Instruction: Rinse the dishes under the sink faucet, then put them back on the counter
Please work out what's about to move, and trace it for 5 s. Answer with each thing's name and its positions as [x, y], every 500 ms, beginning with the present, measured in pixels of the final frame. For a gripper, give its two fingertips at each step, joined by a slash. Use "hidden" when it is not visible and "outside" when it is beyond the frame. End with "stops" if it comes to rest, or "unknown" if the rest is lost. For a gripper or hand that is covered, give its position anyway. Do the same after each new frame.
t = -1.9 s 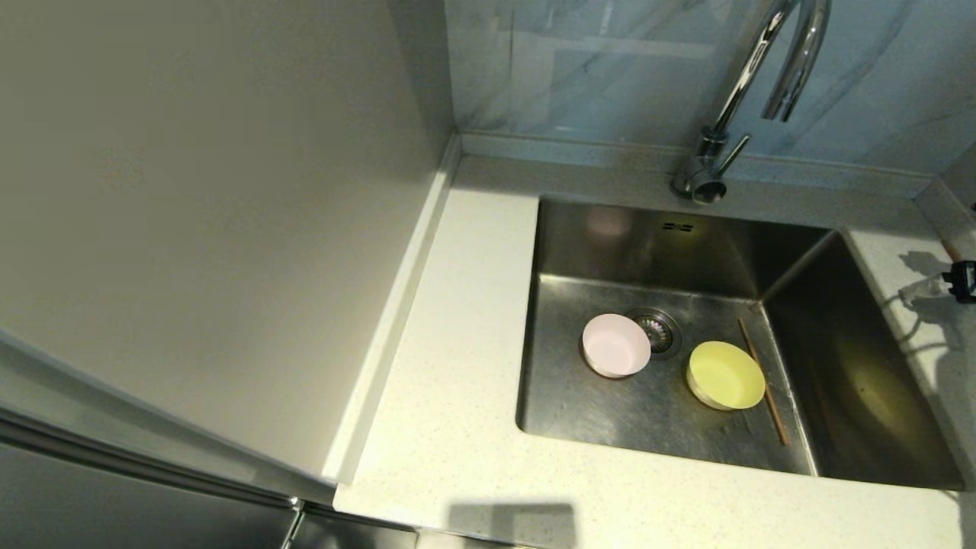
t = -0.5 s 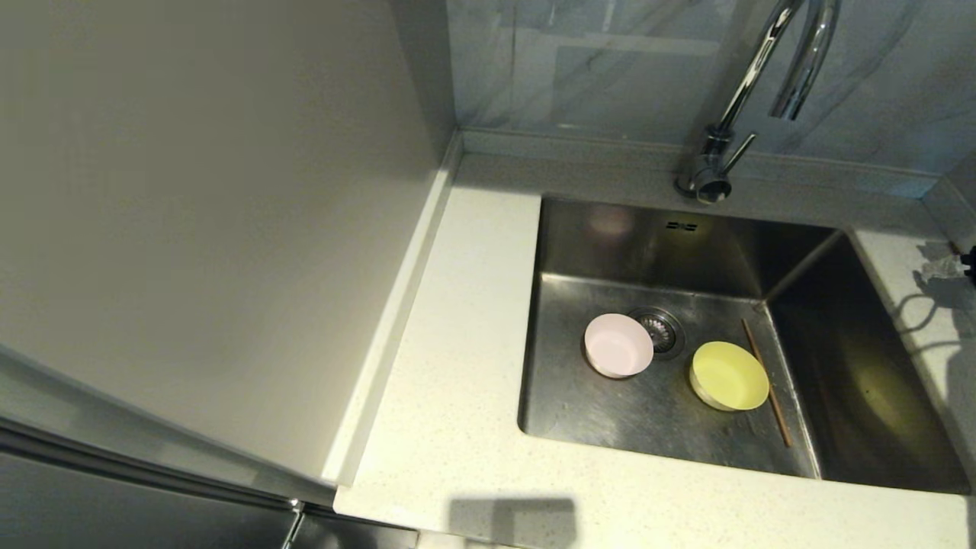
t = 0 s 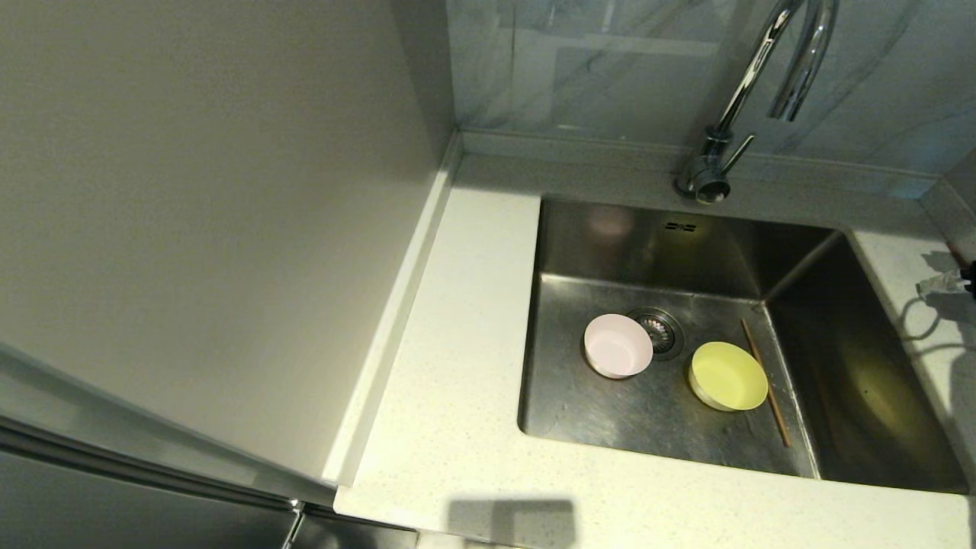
robot's right gripper: [923, 303]/outside [906, 309]/[971, 315] [904, 289]/[966, 292] [917, 280]/outside [918, 290]/outside [911, 304]/outside [904, 300]/[966, 305] [914, 274]/outside [924, 282]/outside [933, 286]/outside [927, 301]/outside

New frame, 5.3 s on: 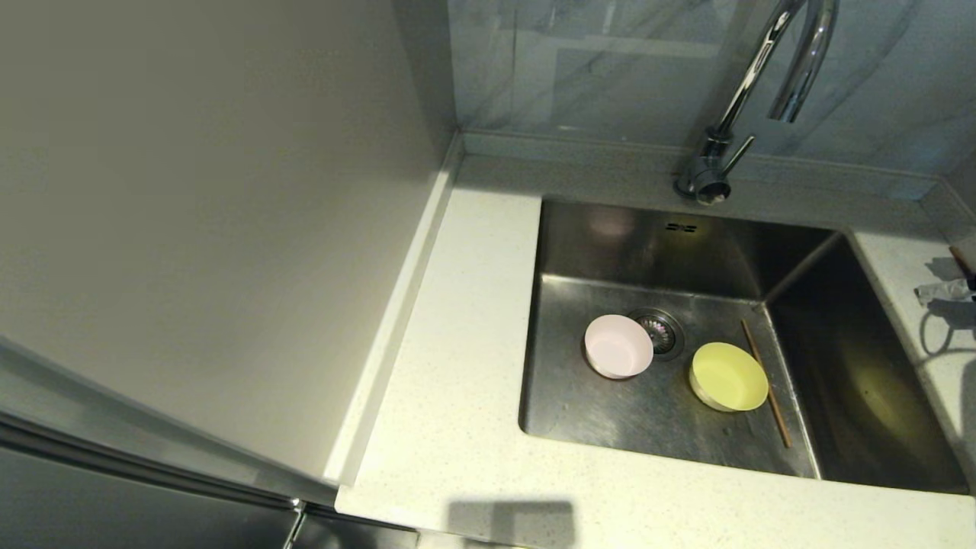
robot's right gripper: [921, 310]/outside [909, 314]/[965, 318] [913, 304]/[966, 303] [950, 284]/outside [946, 297]/outside [912, 318]/[972, 319] [904, 300]/[959, 300] [907, 289]/[972, 282] [898, 286]/outside [897, 275]/outside [912, 272]/outside

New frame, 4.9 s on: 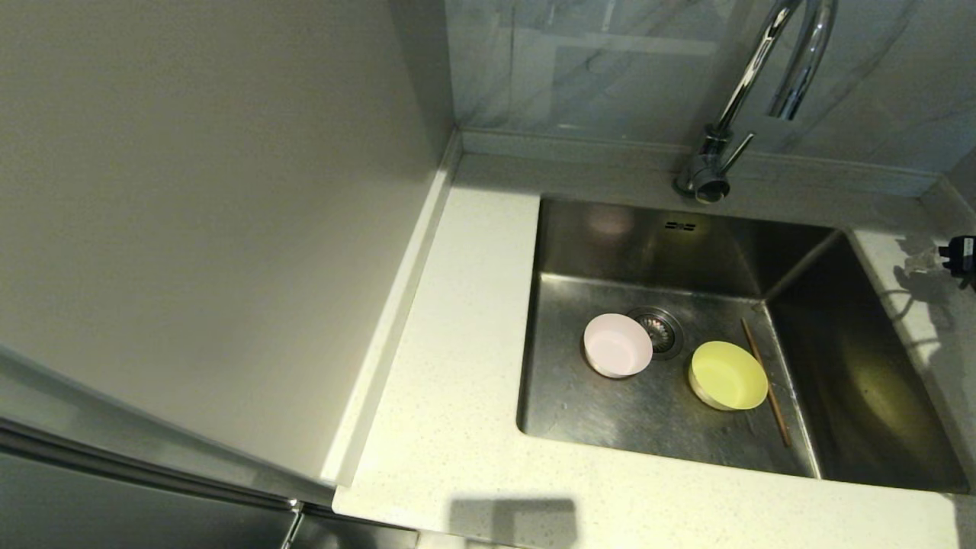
robot's right gripper: [909, 272]/outside [915, 277]/outside [911, 284]/outside [893, 283]/[963, 291] [899, 271]/[972, 277] [911, 281]/outside [916, 277]/outside [915, 284]/outside [905, 301]/outside [901, 306]/[969, 313] [916, 277]/outside

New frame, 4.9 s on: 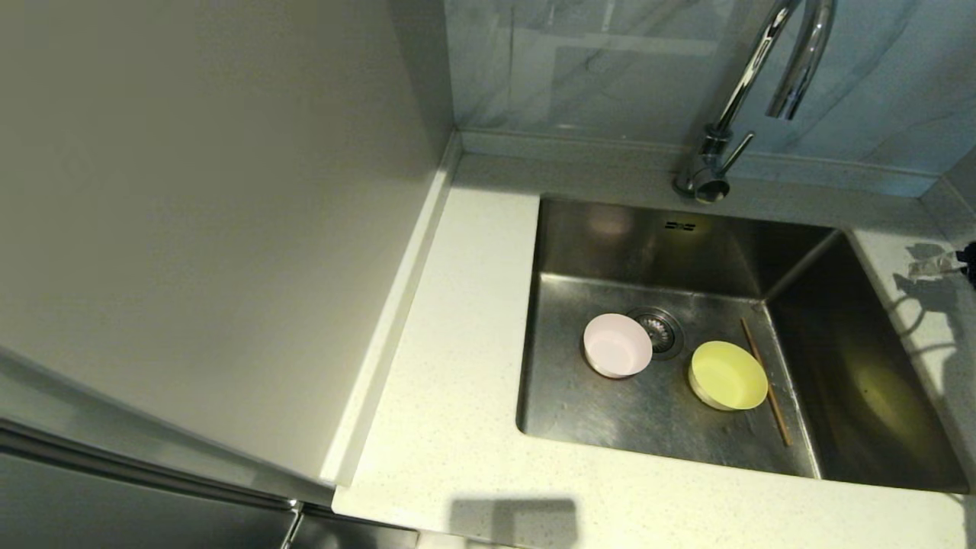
robot's right gripper: [910, 277]/outside [925, 287]/outside [923, 298]/outside [914, 316]/outside [899, 333]/[969, 333] [892, 331]/[954, 331] [903, 292]/[970, 289] [920, 283]/outside [916, 296]/outside [911, 316]/outside [902, 337]/[965, 341]

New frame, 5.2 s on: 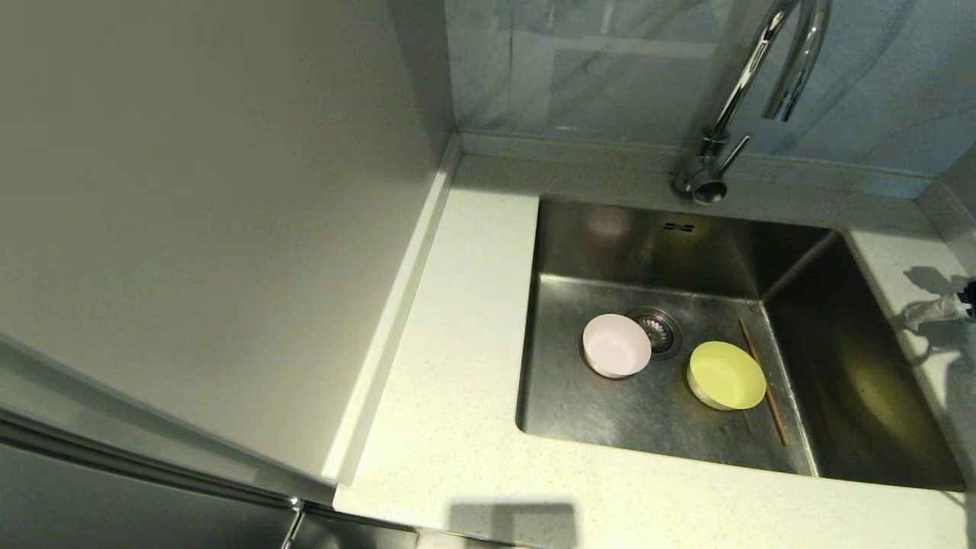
robot's right gripper: [898, 324]/[959, 328] [885, 283]/[948, 277] [896, 278]/[969, 266] [903, 293]/[974, 282] [913, 246]/outside [974, 281]/outside [959, 343]/outside [959, 344]/outside outside [958, 360]/outside [915, 367]/outside

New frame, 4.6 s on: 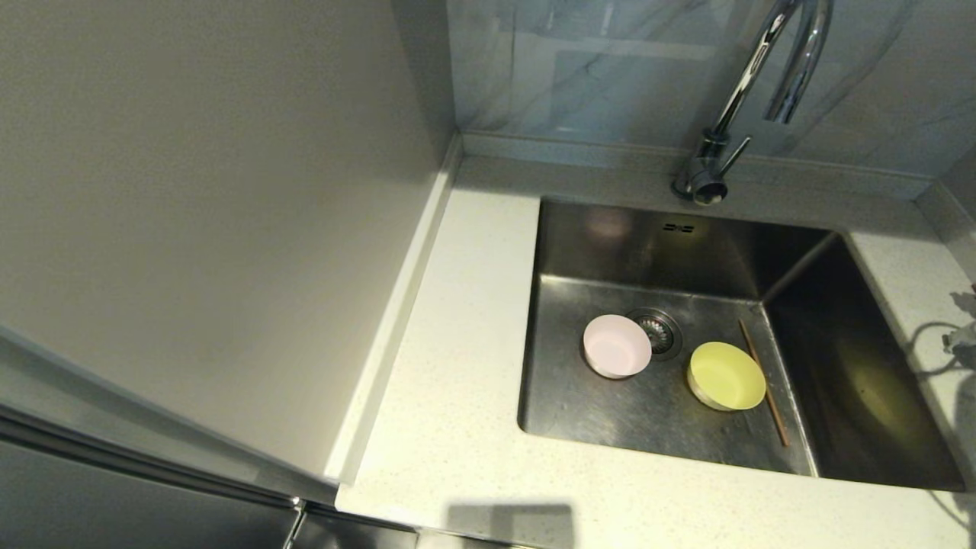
robot's right gripper: [951, 361]/outside [907, 364]/outside [907, 337]/outside [927, 321]/outside [934, 319]/outside [941, 331]/outside [941, 350]/outside [941, 368]/outside [939, 373]/outside [961, 350]/outside outside

